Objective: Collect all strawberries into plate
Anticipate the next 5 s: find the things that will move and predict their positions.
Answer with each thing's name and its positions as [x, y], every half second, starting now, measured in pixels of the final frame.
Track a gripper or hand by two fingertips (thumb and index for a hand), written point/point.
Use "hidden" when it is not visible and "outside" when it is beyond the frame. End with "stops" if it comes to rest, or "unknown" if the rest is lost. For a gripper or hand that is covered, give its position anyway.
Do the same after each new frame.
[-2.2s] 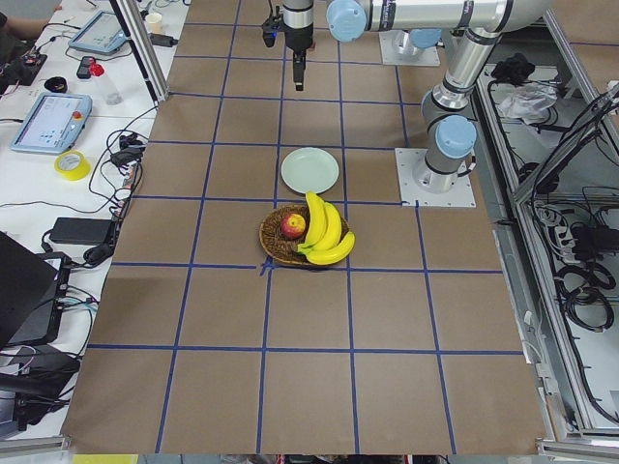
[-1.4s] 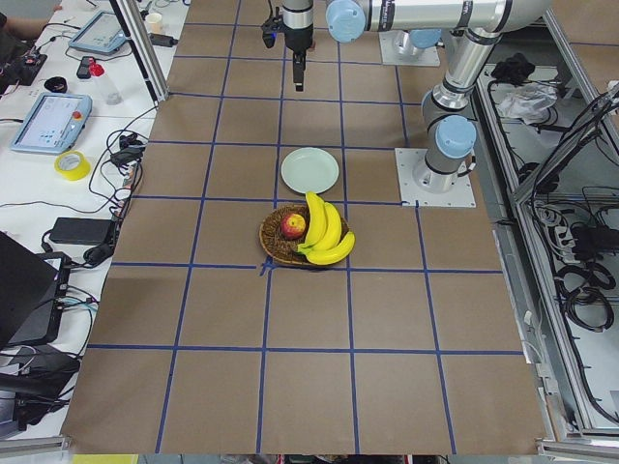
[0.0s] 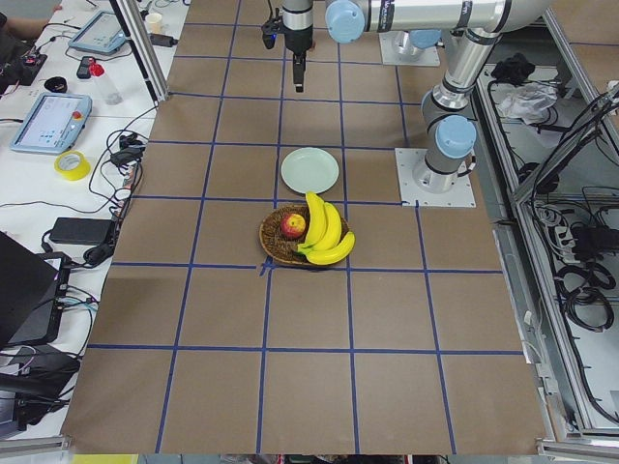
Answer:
robot's right gripper: outside outside outside [292, 13]/[291, 1] [296, 35]/[295, 23] [299, 50]/[298, 40] [301, 52]/[300, 44] [300, 50]/[299, 46] [296, 60]/[296, 55] [289, 84]/[291, 80] [287, 105]/[289, 100]

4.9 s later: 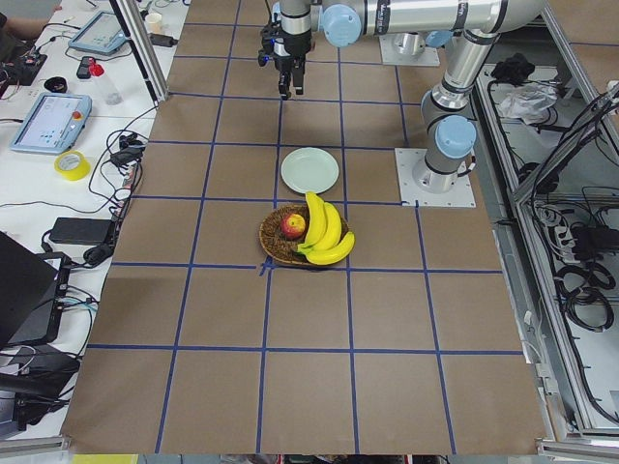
robot's right gripper: [286, 101]/[288, 97] [290, 107]/[292, 102] [286, 92]/[289, 80] [294, 59]/[296, 46] [302, 46]/[302, 34] [305, 43]/[307, 31] [303, 45]/[307, 33] [304, 43]/[308, 32] [309, 43]/[312, 33] [310, 45]/[314, 36] [312, 44]/[314, 40]

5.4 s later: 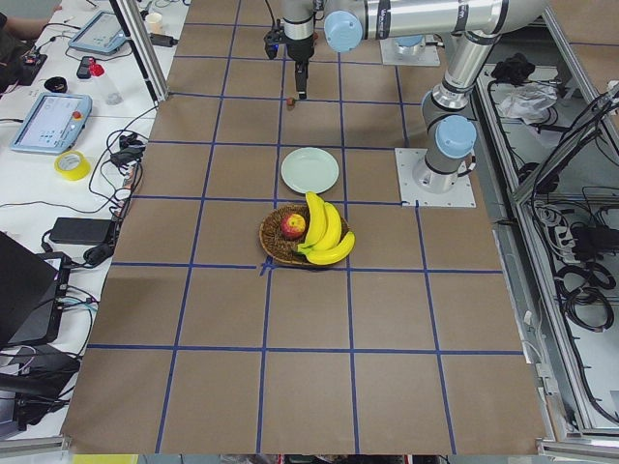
red strawberry: hidden hidden hidden hidden hidden [298, 101] [301, 106] [305, 111] stops
robot's right gripper: [312, 44]/[314, 40] [307, 39]/[308, 35] [300, 43]/[302, 39] [302, 71]/[305, 67] [297, 93]/[301, 89] [297, 111]/[301, 106] [302, 119]/[306, 114] [301, 120]/[307, 111] [291, 103]/[300, 89] [291, 64]/[297, 51] [301, 47]/[303, 34]

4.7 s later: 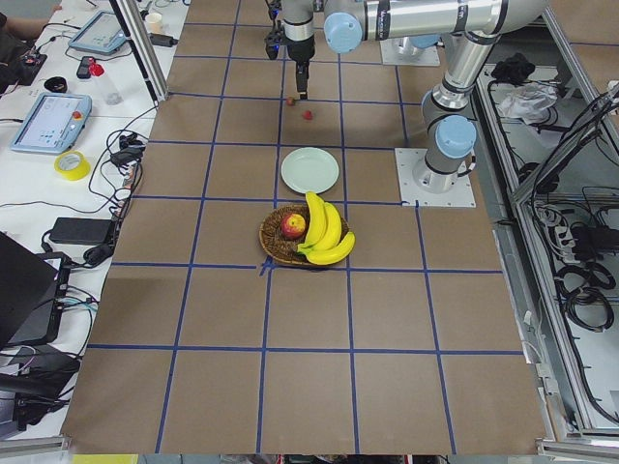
robot's right gripper: [296, 54]/[300, 41] [306, 47]/[307, 35] [312, 50]/[311, 39] [313, 50]/[312, 45] [310, 53]/[310, 49] [300, 65]/[302, 61] [297, 83]/[299, 79] [301, 108]/[304, 104] [304, 126]/[306, 122] [305, 130]/[308, 126] [300, 123]/[306, 111]

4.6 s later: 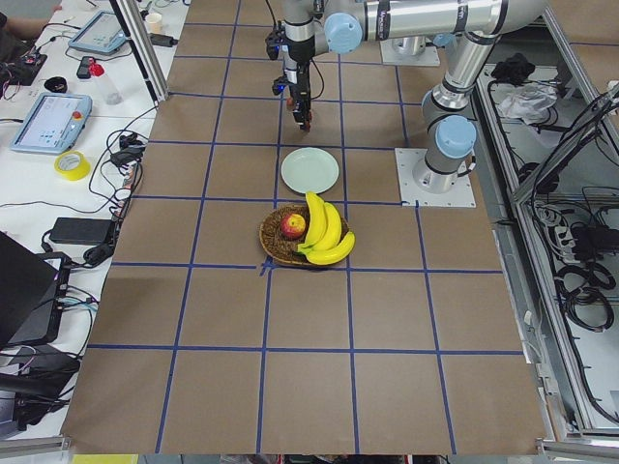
red strawberry: [305, 127] [306, 127] [307, 128] [307, 128] [307, 128] [307, 128] [307, 128] [306, 128] [305, 128] [302, 133] [296, 143]
hand on the left: outside outside outside outside [602, 311]/[593, 305] [531, 267]/[519, 263] outside outside outside outside outside
robot's left gripper: [305, 100]/[306, 81] [306, 100]/[307, 81] [305, 101]/[306, 82] [306, 105]/[306, 85] [307, 116]/[306, 97] [309, 129]/[306, 111] [311, 135]/[306, 117] [311, 138]/[306, 121] [309, 135]/[307, 129] [300, 135]/[299, 128] [295, 145]/[295, 140]
robot's right gripper: [304, 130]/[308, 125] [299, 119]/[305, 108] [291, 76]/[295, 65] [298, 26]/[299, 14] outside outside outside outside outside stops

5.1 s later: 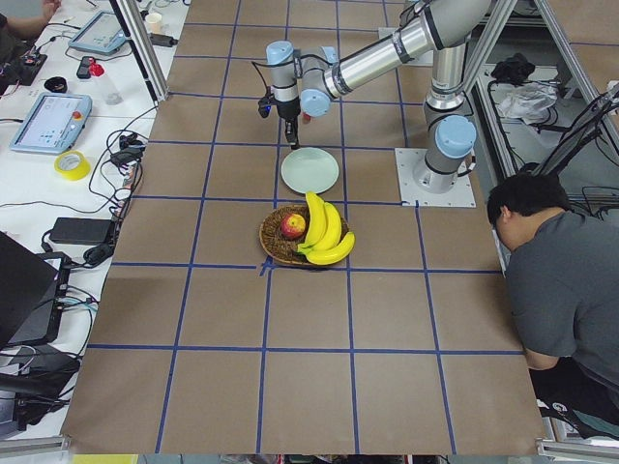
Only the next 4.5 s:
red strawberry: [294, 146] [294, 157] [295, 168] [303, 177] [317, 184] stops
hand on the left: outside outside [540, 309]/[544, 318] [555, 323]/[555, 325] [583, 346]/[576, 338] outside outside outside outside outside
robot's left gripper: [295, 150]/[296, 145] [296, 164]/[297, 160] [298, 173]/[299, 168] [297, 177]/[300, 168] [300, 147]/[300, 131] [311, 120]/[301, 105] [316, 116]/[302, 103] [314, 121]/[300, 109] [314, 119]/[304, 110] [308, 120]/[303, 114]

